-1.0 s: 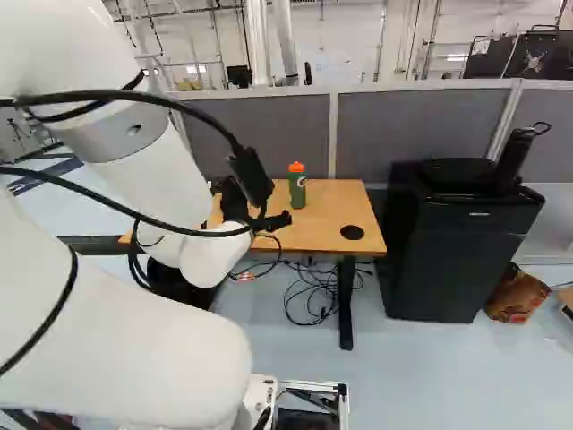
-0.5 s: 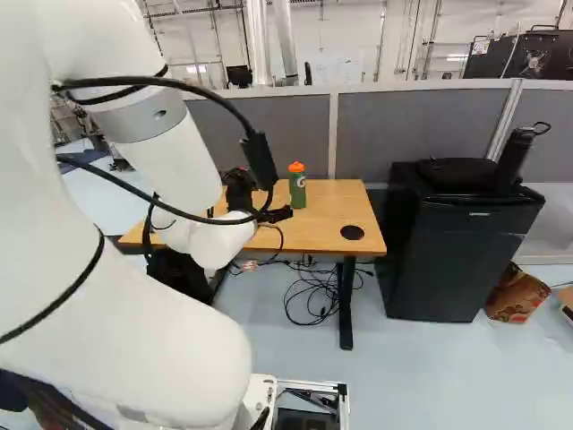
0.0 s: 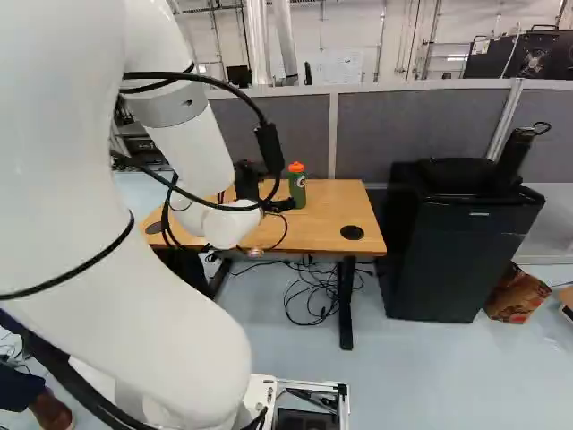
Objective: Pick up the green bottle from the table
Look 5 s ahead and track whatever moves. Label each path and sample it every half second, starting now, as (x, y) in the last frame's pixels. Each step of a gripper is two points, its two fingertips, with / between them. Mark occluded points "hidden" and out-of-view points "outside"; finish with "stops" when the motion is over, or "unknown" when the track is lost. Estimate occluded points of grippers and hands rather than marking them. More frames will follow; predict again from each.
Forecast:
black robot gripper: (248, 200)/(293, 200) (257, 194)/(298, 194) (266, 190)/(304, 190) (278, 189)/(312, 189) (284, 190)/(318, 190) (290, 190)/(320, 190) (295, 189)/(312, 189) (295, 190)/(312, 190) (296, 187)/(313, 187) (294, 188)/(312, 188) (290, 194)/(309, 194)

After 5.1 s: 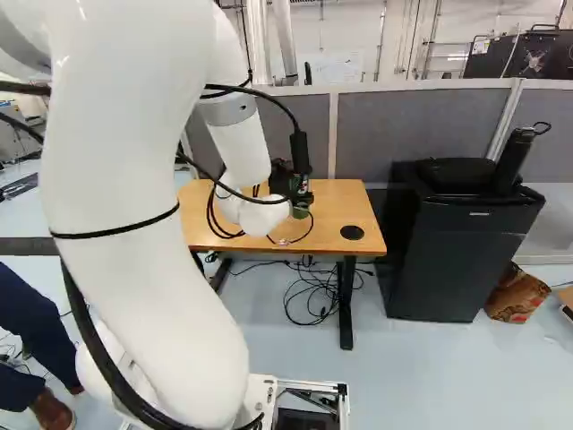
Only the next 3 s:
green bottle with orange cap: (299, 192) (295, 197) (290, 200) (282, 201) (274, 203) (267, 206) (262, 208)
black robot gripper: (289, 195)/(309, 195) (284, 201)/(305, 201) (279, 205)/(301, 205) (271, 206)/(294, 206) (263, 209)/(286, 209) (255, 212)/(279, 212) (251, 213)/(275, 213)

